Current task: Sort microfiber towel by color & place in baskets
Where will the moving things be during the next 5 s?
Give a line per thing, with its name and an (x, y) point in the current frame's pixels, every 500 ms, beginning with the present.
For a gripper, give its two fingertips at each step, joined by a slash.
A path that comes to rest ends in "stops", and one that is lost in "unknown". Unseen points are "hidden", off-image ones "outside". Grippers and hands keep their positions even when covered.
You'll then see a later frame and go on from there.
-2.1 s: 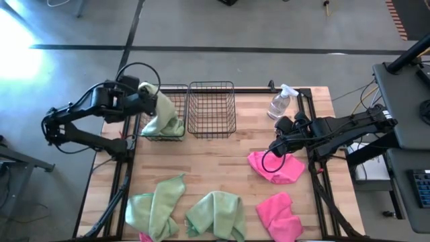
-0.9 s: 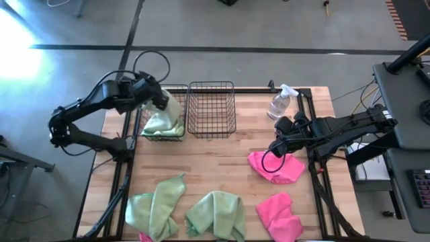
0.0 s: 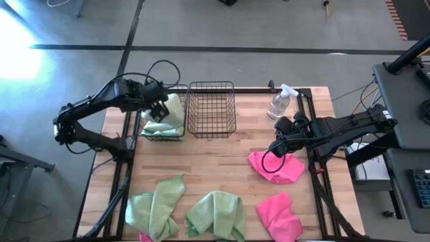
robot's left gripper: (148, 99)/(158, 107) (147, 104)/(157, 111) (154, 135)/(161, 143) (152, 164)/(160, 173) (155, 179)/(162, 188) (158, 185)/(164, 193) (160, 187)/(166, 195) (166, 186)/(171, 194) (157, 190)/(163, 199) (159, 196)/(165, 205) (161, 197)/(164, 201)
robot's right gripper: (276, 132)/(278, 130) (275, 133)/(277, 130) (275, 133)/(277, 131) (277, 136)/(278, 134) (274, 141)/(276, 139) stops

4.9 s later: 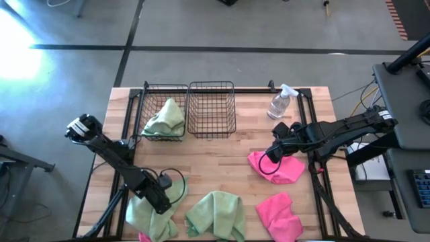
green microfiber towel: (156, 211) (155, 211) (154, 210) (153, 211) (152, 211) (153, 212) (157, 215) (160, 218) stops
pink microfiber towel: (148, 222) (148, 221) (148, 221) hidden hidden hidden hidden (154, 204) stops
robot's left gripper: (161, 197)/(164, 202) (162, 199)/(163, 200) (160, 192)/(161, 192) (161, 187)/(161, 187) (148, 205)/(148, 206) (150, 211)/(151, 212) (146, 213)/(147, 217) (146, 214)/(147, 217) (153, 219)/(154, 223) (154, 215)/(155, 220) (156, 219)/(157, 224)

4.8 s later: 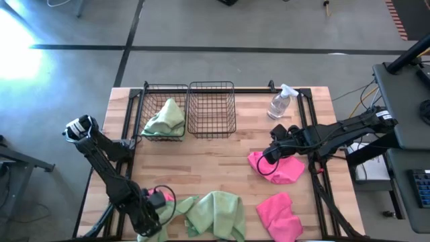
green microfiber towel: (161, 218) (161, 218) (161, 219) (160, 219) (155, 218) (157, 201) (167, 175) (162, 144) (160, 113) (155, 108) (153, 109)
pink microfiber towel: (156, 204) (156, 204) (157, 203) (157, 203) (158, 204) (166, 206) (178, 195) stops
robot's left gripper: (155, 218)/(157, 223) (156, 217)/(157, 223) (154, 225)/(156, 230) (154, 229)/(154, 229) (146, 233)/(146, 233) (149, 194)/(149, 194) (156, 172)/(156, 172) (154, 119)/(154, 119) (142, 88)/(143, 88) (141, 86)/(141, 86) (136, 87)/(136, 87)
robot's right gripper: (270, 144)/(272, 143) (270, 144)/(272, 143) (270, 145)/(271, 143) (270, 144)/(271, 143) (269, 144)/(271, 143) (269, 143)/(271, 142) (270, 144)/(272, 142) (272, 146)/(274, 144) (270, 146)/(272, 144) (259, 146)/(260, 144) (256, 144)/(258, 142)

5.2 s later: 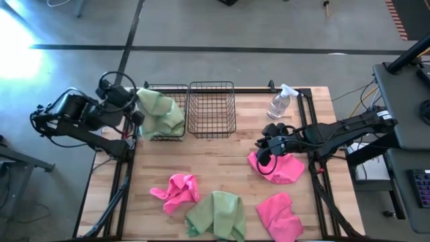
robot's left gripper: (140, 92)/(141, 92) (142, 98)/(142, 98) (133, 88)/(133, 88) (138, 90)/(138, 90) (136, 88)/(140, 90) (141, 90)/(147, 93) (149, 104)/(153, 108) (150, 111)/(154, 115) (154, 115)/(157, 119) (182, 141)/(184, 145) (196, 157)/(197, 163)

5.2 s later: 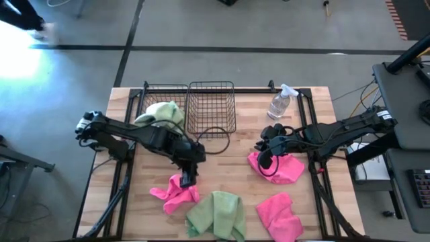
green microfiber towel: (217, 215) (217, 215) (217, 216) (217, 217) (218, 218) (219, 219) (220, 219) (224, 215) (228, 194) (225, 147) (212, 120)
robot's left gripper: (197, 168)/(198, 174) (206, 183)/(205, 189) (216, 191)/(216, 197) (217, 206)/(218, 211) (216, 210)/(218, 215) (220, 209)/(222, 214) (221, 209)/(221, 211) (225, 209)/(225, 209) (227, 178)/(227, 178) (214, 140)/(214, 140) (203, 101)/(203, 101)
robot's right gripper: (255, 147)/(257, 144) (255, 148)/(256, 146) (255, 152)/(256, 150) (260, 153)/(261, 150) stops

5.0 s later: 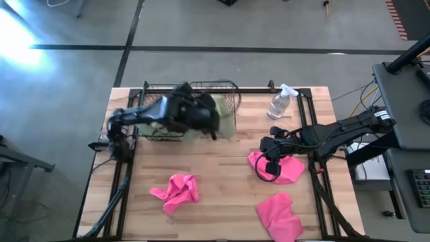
green microfiber towel: (212, 120) (169, 86) (164, 109) (164, 110) (167, 108) (174, 99) stops
robot's left gripper: (203, 101)/(203, 101) (160, 80)/(160, 80) (154, 104)/(154, 104) (150, 100)/(152, 101) (147, 95)/(153, 98) (163, 109)/(167, 112) (161, 124)/(164, 129) (149, 119)/(153, 123) (143, 113)/(147, 116) (145, 127)/(145, 132) (151, 158)/(149, 163)
robot's right gripper: (262, 155)/(262, 152) (261, 150)/(261, 148) (260, 149)/(261, 147) (260, 149)/(261, 147) (260, 149)/(261, 147) (260, 149)/(261, 147) (261, 149)/(262, 147) (260, 149)/(261, 147) (260, 149)/(261, 147) (258, 143)/(259, 141) (254, 142)/(256, 140)

